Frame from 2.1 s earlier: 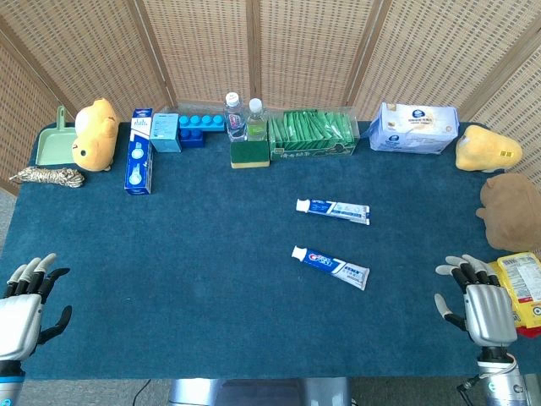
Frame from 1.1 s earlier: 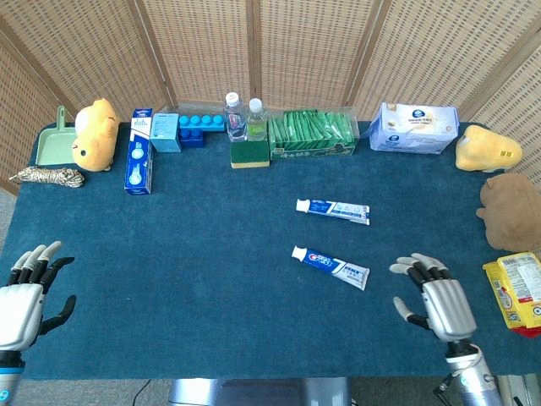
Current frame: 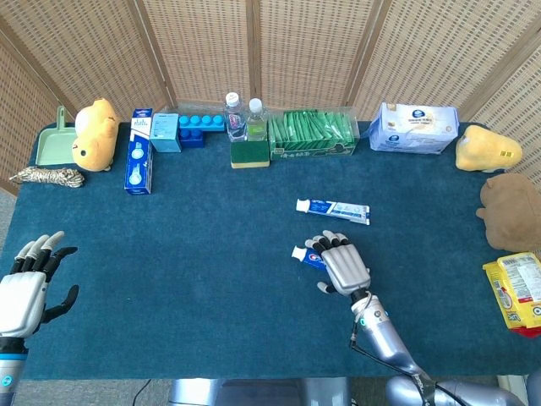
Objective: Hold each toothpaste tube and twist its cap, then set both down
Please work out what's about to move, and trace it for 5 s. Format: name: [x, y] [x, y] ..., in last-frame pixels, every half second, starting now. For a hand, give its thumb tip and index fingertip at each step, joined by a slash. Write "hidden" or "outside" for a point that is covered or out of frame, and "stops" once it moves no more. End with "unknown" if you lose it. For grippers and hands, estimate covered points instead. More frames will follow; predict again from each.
blue toothpaste tube with red logo: [331, 266] [333, 263] [342, 251] [342, 253] [342, 253] [351, 251] [352, 251] stops
right robot hand: [319, 284]/[306, 243] [328, 273]/[312, 233] [341, 257]/[327, 219] [333, 270]/[320, 233] [339, 265]/[326, 230] [356, 260]/[341, 227] [353, 261]/[341, 233] [349, 260]/[338, 235] [348, 258]/[338, 234] [353, 257]/[343, 233] [351, 257]/[344, 236]

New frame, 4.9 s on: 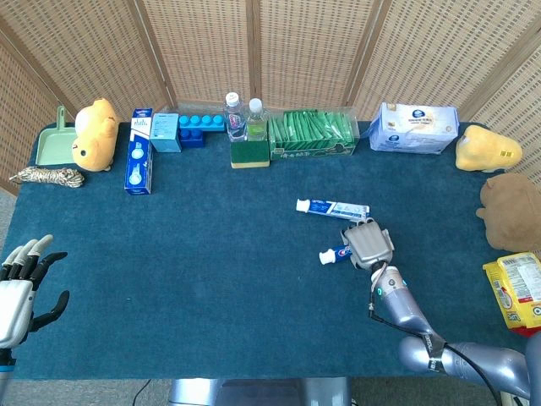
blue toothpaste tube with red logo: [356, 250] [353, 254] [357, 261] [342, 275] [333, 277] [331, 277] [329, 280] [323, 285] [320, 287] [316, 289] [315, 289]
left robot hand: [67, 292]/[66, 254] [81, 293]/[84, 256] [139, 282]/[149, 247] [194, 277]/[210, 246] [230, 282]/[246, 259] [255, 287]/[273, 264] [271, 292]/[288, 269] [275, 296]/[294, 273] [279, 298]/[297, 277] stops
right robot hand: [353, 256]/[343, 235] [347, 260]/[345, 241] [353, 267]/[351, 250] [340, 281]/[336, 262] [329, 283]/[325, 264] [327, 282]/[323, 264] [325, 286]/[321, 267] [320, 291]/[316, 272] [316, 293]/[312, 275] [312, 295]/[308, 277] [311, 295]/[307, 277]

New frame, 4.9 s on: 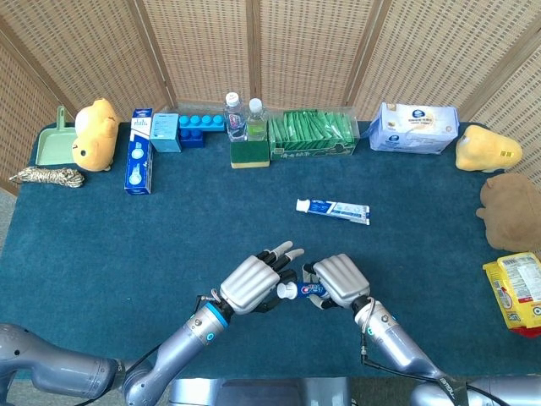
blue toothpaste tube with red logo: [314, 289] [318, 287] [318, 282] [329, 272] [336, 265] [354, 268] [370, 274] [379, 284] stops
left robot hand: [280, 299]/[295, 281] [277, 293]/[290, 279] [276, 293]/[289, 280] [272, 299]/[283, 287] [265, 295]/[275, 285] [222, 277]/[232, 263] [144, 277]/[151, 260] [99, 278]/[103, 260] [82, 283]/[84, 263] [66, 289]/[68, 267] [63, 292]/[65, 267]
right robot hand: [310, 296]/[306, 277] [314, 293]/[309, 275] [316, 288]/[311, 271] [323, 276]/[322, 259] [329, 269]/[330, 252] [350, 271]/[350, 255] [367, 279]/[365, 262] [376, 286]/[369, 266] [375, 284]/[367, 254] [383, 279]/[376, 249] [390, 273]/[384, 244]

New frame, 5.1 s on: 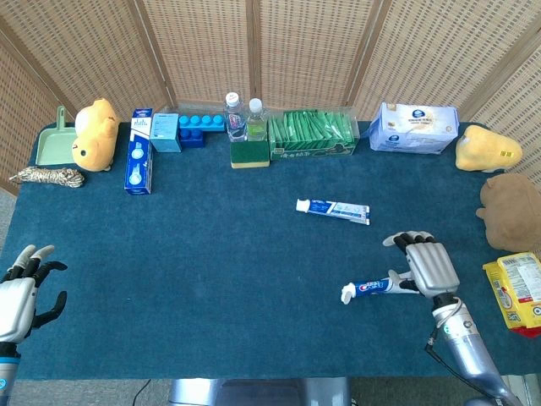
blue and white toothpaste tube: [334, 210] [334, 210] [334, 210] [334, 210] [333, 209] [330, 214] [330, 224] [330, 226] stops
left robot hand: [64, 292]/[66, 267] [78, 290]/[80, 266] [86, 286]/[90, 260] [88, 287]/[92, 260] [87, 289]/[90, 262] [86, 291]/[89, 263] [88, 291]/[92, 262] [89, 291]/[94, 262] [85, 292]/[90, 263] [85, 292]/[88, 262] [82, 292]/[85, 262]
right robot hand: [391, 271]/[385, 243] [366, 253]/[358, 225] [345, 232]/[338, 204] [334, 223]/[329, 194] [320, 211]/[319, 195] [311, 217]/[311, 205] [310, 231]/[313, 217] [327, 237]/[326, 215] [333, 236]/[331, 213] stops

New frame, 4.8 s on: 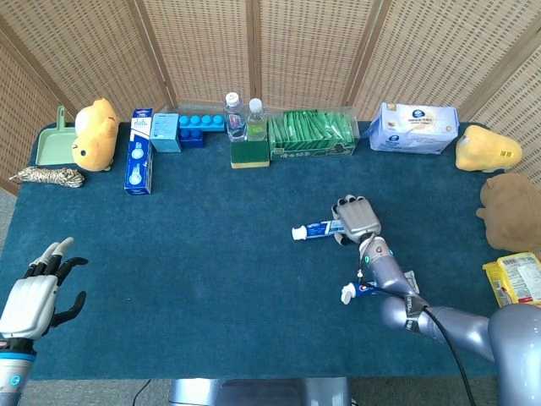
blue and white toothpaste tube: [330, 228] [324, 230] [327, 234] [322, 246] [313, 258] [306, 269] [303, 275] [302, 278] [304, 278] [306, 276] [309, 272]
left robot hand: [84, 292]/[87, 262] [79, 293]/[82, 262] [94, 289]/[99, 257] [143, 276]/[153, 247] [198, 268]/[211, 242] [229, 266]/[244, 242] [250, 271]/[265, 247] [259, 272]/[274, 250] [262, 272]/[274, 254] stops
right robot hand: [336, 234]/[334, 215] [330, 234]/[328, 219] [332, 237]/[332, 223] [329, 250]/[329, 236] [322, 263]/[322, 247] [315, 273]/[315, 256] [312, 278]/[311, 261] [310, 281]/[309, 264] [312, 280]/[311, 263] [315, 278]/[314, 262] [316, 274]/[315, 259]

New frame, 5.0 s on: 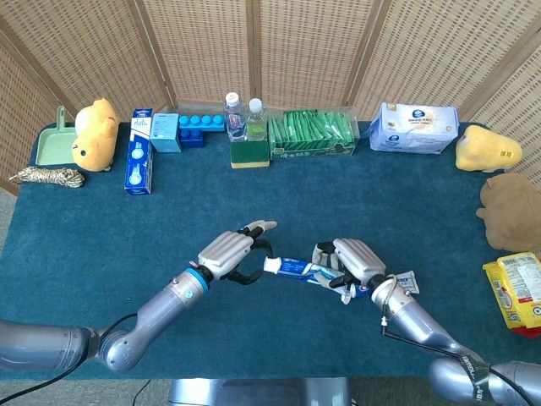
blue and white toothpaste tube: [309, 272] [311, 267] [312, 261] [318, 257] [335, 252] [350, 249] [359, 250] [369, 256] stops
left robot hand: [261, 271]/[271, 257] [259, 273]/[268, 258] [256, 273]/[265, 258] [232, 264]/[240, 249] [164, 260]/[172, 241] [100, 273]/[106, 250] [78, 275]/[82, 251] [81, 276]/[84, 249] [65, 286]/[67, 255] [49, 298]/[48, 266] [43, 306]/[41, 272]
right robot hand: [316, 274]/[315, 259] [318, 268]/[318, 254] [320, 263]/[320, 248] [325, 259]/[326, 244] [341, 255]/[342, 241] [356, 252]/[358, 239] [364, 250]/[364, 233] [374, 245]/[376, 212] [409, 252]/[404, 221] [435, 276]/[433, 246] [441, 288]/[440, 260]

